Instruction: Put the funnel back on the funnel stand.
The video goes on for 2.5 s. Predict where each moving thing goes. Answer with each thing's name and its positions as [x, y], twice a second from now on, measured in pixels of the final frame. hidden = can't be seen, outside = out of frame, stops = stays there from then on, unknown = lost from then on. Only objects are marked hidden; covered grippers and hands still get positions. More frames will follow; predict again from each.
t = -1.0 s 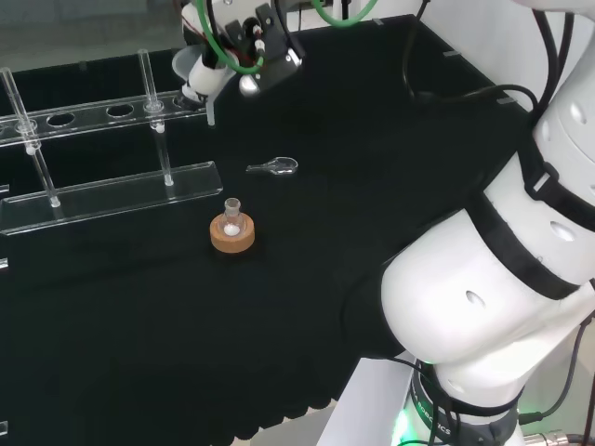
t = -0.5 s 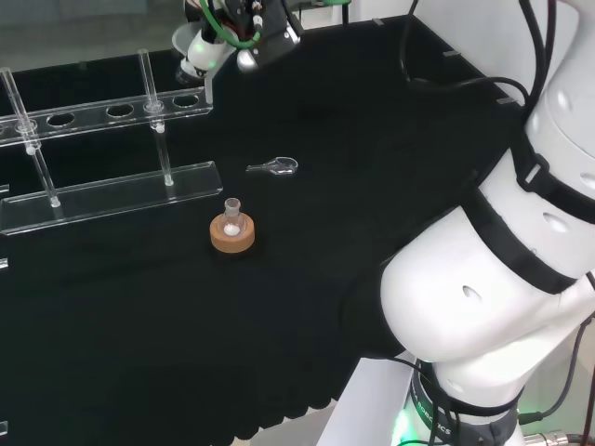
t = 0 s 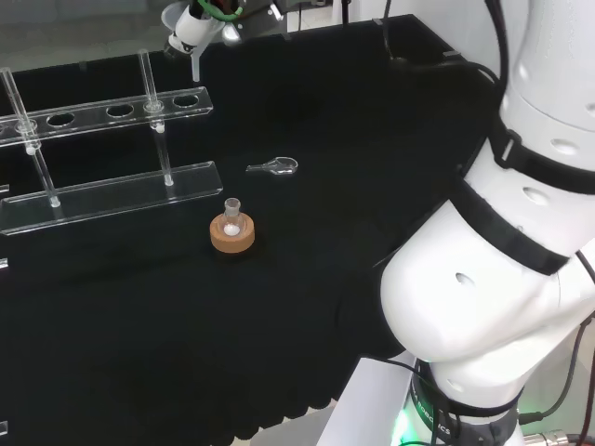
translucent white funnel: [188, 33] [182, 41] [183, 53] [183, 66] [183, 85] [182, 93]
robot's hand: [184, 35] [178, 46] [178, 58] [178, 74] [179, 88] [169, 78]

